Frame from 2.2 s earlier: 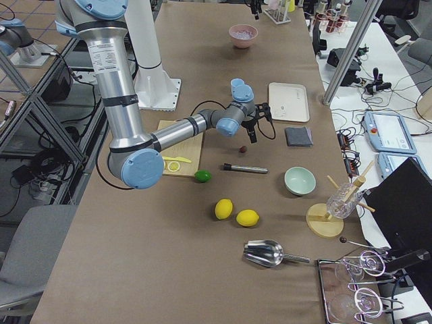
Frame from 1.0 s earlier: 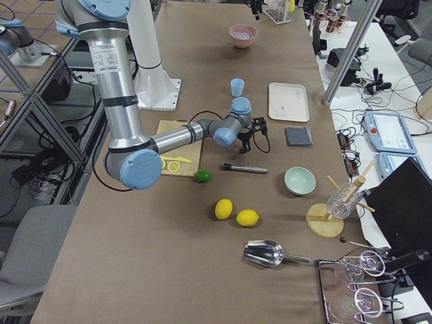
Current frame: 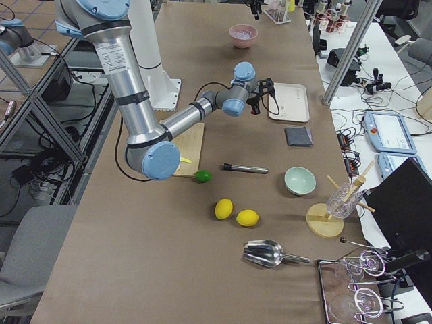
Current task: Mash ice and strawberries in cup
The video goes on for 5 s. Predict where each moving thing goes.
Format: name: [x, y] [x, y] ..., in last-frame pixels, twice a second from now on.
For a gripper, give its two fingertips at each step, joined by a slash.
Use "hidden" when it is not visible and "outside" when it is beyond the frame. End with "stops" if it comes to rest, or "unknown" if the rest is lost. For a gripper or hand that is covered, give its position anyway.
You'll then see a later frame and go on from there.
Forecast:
small red strawberry: [254, 112] [246, 96] [239, 80] hidden hidden hidden hidden hidden hidden hidden hidden
robot's right gripper: [257, 106]/[258, 111] [246, 75]/[248, 80] [240, 74]/[242, 78] [239, 75]/[241, 79] [238, 74]/[240, 82] [243, 78]/[246, 92] [259, 106]/[259, 120] [264, 140]/[264, 154] [265, 157]/[265, 172] [262, 160]/[262, 175] [259, 162]/[259, 177]

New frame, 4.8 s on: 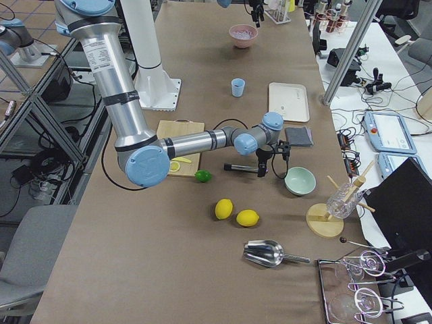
steel muddler with black tip: [246, 168] [246, 168] [247, 166] [258, 142] [269, 118] [279, 94] [267, 71] [255, 52] [245, 54] [243, 56] [242, 57]
robot's left gripper: [262, 23]/[258, 29] [263, 23]/[259, 29] [263, 23]/[259, 29] [264, 23]/[259, 28] [265, 20]/[261, 26] outside/[264, 6] outside outside outside stops
robot's right gripper: [260, 162]/[260, 177] [257, 162]/[257, 177] [255, 169]/[255, 175] [265, 166]/[265, 171] [283, 143]/[285, 148] [290, 87]/[293, 91] [274, 52]/[278, 56] [258, 44]/[262, 48] [250, 45]/[254, 48] [248, 45]/[252, 49] [246, 49]/[249, 52]

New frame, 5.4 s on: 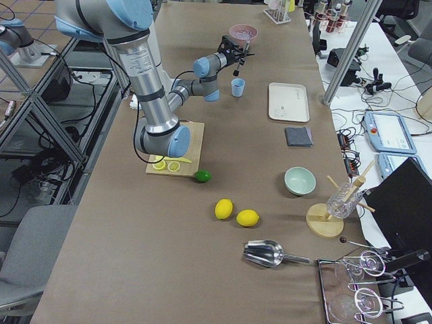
steel muddler with black tip: [242, 58] [242, 60] [243, 62] [242, 66] [240, 70] [239, 66] [239, 61] [245, 58] [247, 60] [248, 66] [248, 71]
robot's right gripper: [245, 50]/[248, 52] [245, 51]/[249, 54] [246, 53]/[249, 56] [247, 57]/[250, 60] [245, 63]/[248, 66] [242, 63]/[245, 65] [243, 51]/[246, 54] [248, 47]/[252, 50] [256, 47]/[260, 50] [257, 57]/[260, 59] [255, 64]/[258, 67]

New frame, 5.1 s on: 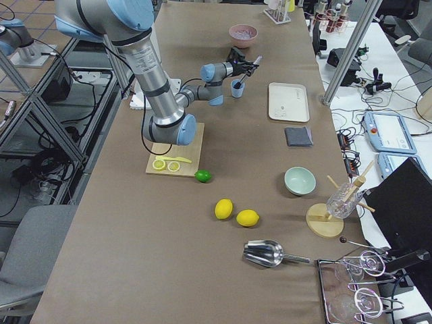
steel muddler with black tip: [248, 72] [250, 63] [250, 63] [249, 64] [248, 65] [251, 64] [254, 62] [259, 64] [278, 80] [296, 96] [292, 121]
robot's right gripper: [255, 64]/[258, 67] [256, 55]/[260, 57] [257, 56]/[260, 59] [253, 59]/[256, 62] [255, 57]/[258, 59] [255, 61]/[258, 64] [257, 63]/[260, 65] [264, 50]/[267, 52] [279, 44]/[282, 47] [310, 81]/[313, 84] [309, 124]/[311, 128]

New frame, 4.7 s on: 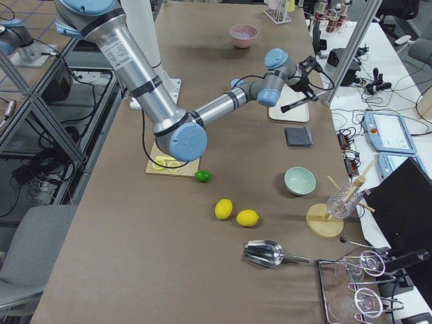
steel muddler with black tip: [302, 101] [287, 131] [272, 159] [262, 163] [253, 167] [250, 171] [248, 173] stops
robot's left gripper: outside outside outside/[256, 0] outside/[257, 2] outside/[257, 2] outside/[258, 1] outside/[258, 1] outside/[258, 1] outside/[258, 2] [258, 0]/[257, 6] outside/[255, 1]
robot's right gripper: [313, 96]/[316, 99] [303, 137]/[305, 142] [285, 160]/[286, 165] [273, 165]/[273, 170] [263, 168]/[264, 173] [260, 172]/[261, 177] [261, 165]/[262, 177] [267, 149]/[268, 166] [254, 160]/[255, 180] [231, 194]/[229, 218] [222, 208]/[218, 232]

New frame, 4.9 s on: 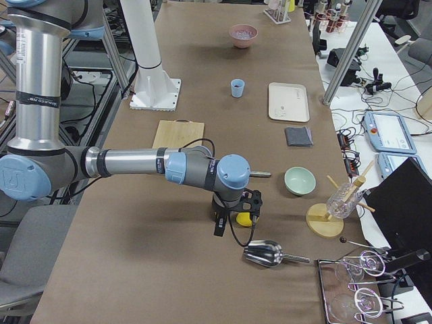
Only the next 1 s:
robot's left gripper: outside/[256, 2] outside outside

